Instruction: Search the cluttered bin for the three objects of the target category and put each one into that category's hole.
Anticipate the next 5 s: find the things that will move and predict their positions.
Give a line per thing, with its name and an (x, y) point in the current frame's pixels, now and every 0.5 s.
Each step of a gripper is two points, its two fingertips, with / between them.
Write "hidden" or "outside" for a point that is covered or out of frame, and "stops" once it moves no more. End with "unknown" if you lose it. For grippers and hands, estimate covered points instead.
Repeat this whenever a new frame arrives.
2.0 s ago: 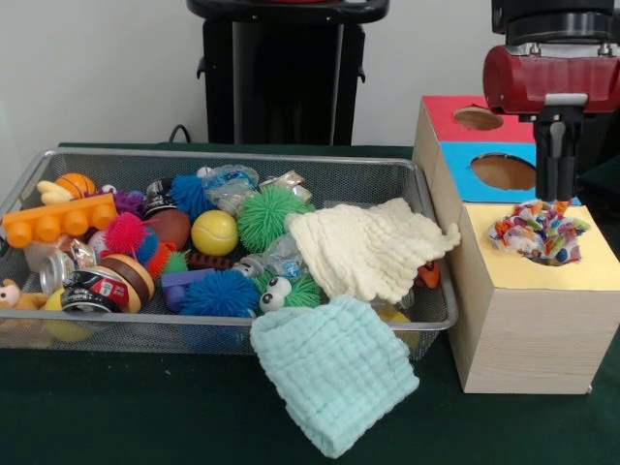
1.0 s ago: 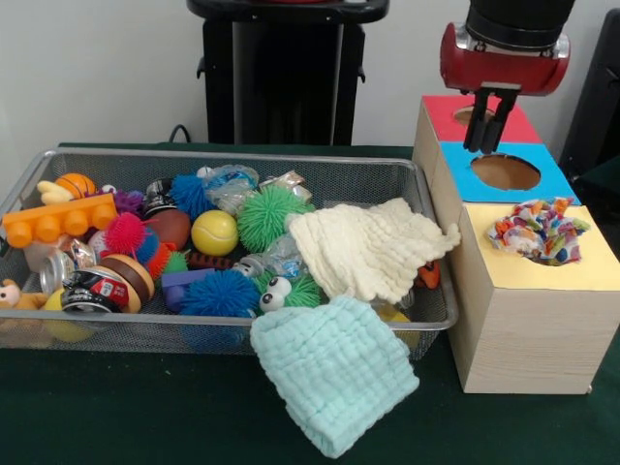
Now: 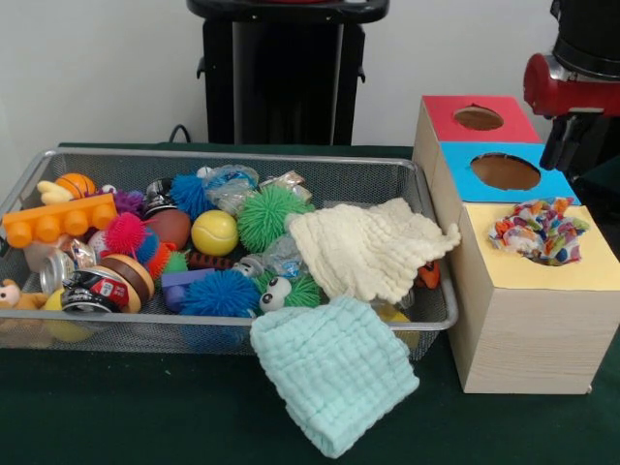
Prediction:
multicolored patterned cloth: (539, 232) (539, 232) (539, 232) (539, 232) (539, 233) (540, 235) (541, 236) (543, 238) stops
gripper: (550, 169)/(550, 169) (545, 175)/(545, 175) (532, 181)/(532, 181) (538, 185)/(538, 185) (548, 208)/(548, 208) (556, 223)/(556, 223) (555, 227)/(555, 227) (561, 238)/(561, 238) (564, 243)/(564, 243) (562, 249)/(562, 249) (563, 252)/(563, 252)

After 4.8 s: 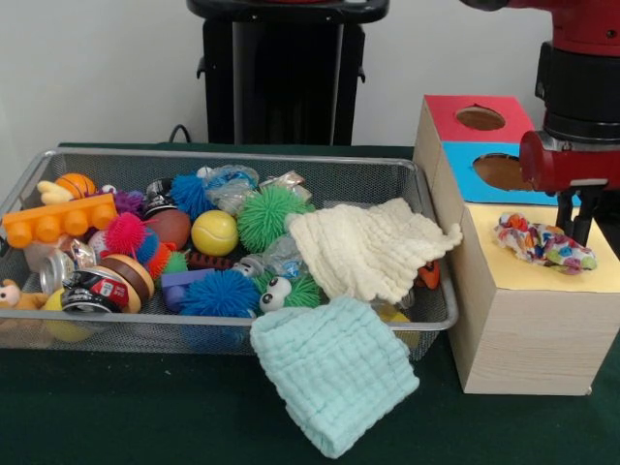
gripper: (564, 252)/(564, 252) (563, 251)/(563, 251) (556, 244)/(556, 244) (540, 225)/(540, 225) (526, 197)/(526, 197) (523, 173)/(523, 173) (524, 150)/(524, 150) (536, 138)/(536, 138) (530, 131)/(530, 131) (505, 140)/(505, 140) (512, 175)/(512, 175)

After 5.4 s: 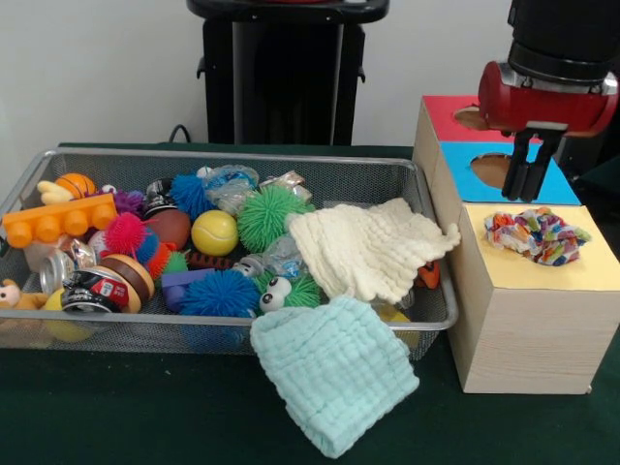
gripper: (513, 197)/(513, 197) (501, 210)/(501, 210) (505, 217)/(505, 217) (521, 215)/(521, 215) (520, 220)/(520, 220) (521, 226)/(521, 226) (522, 226)/(522, 226) (531, 216)/(531, 216) (548, 184)/(548, 184) (557, 175)/(557, 175) (547, 180)/(547, 180)

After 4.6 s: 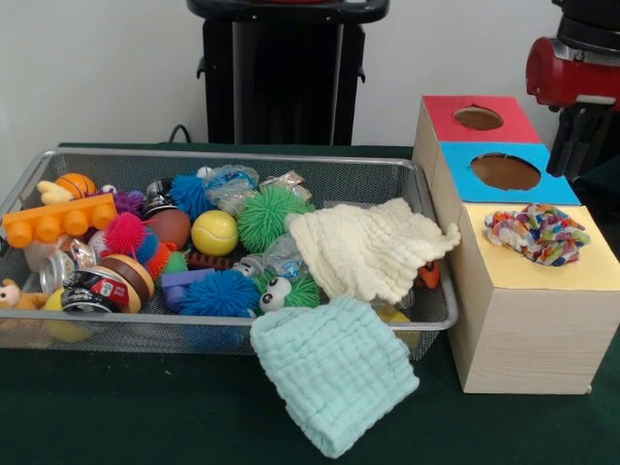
gripper: (557, 175)/(557, 175) (542, 182)/(542, 182) (536, 186)/(536, 186) (539, 191)/(539, 191) (540, 203)/(540, 203) (539, 207)/(539, 207) (536, 218)/(536, 218) (541, 231)/(541, 231) (543, 240)/(543, 240) (540, 265)/(540, 265) (537, 297)/(537, 297)

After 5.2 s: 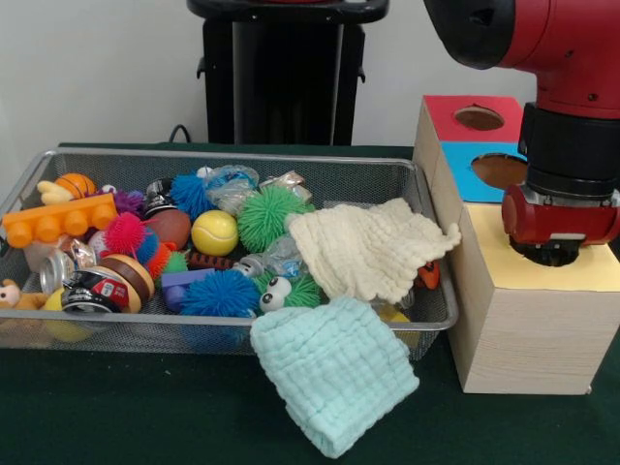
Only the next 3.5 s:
gripper: (541, 302)/(541, 302) (540, 306)/(540, 306) (509, 269)/(509, 269) (521, 180)/(521, 180) (530, 109)/(530, 109) (529, 111)/(529, 111) (483, 205)/(483, 205) (416, 269)/(416, 269)

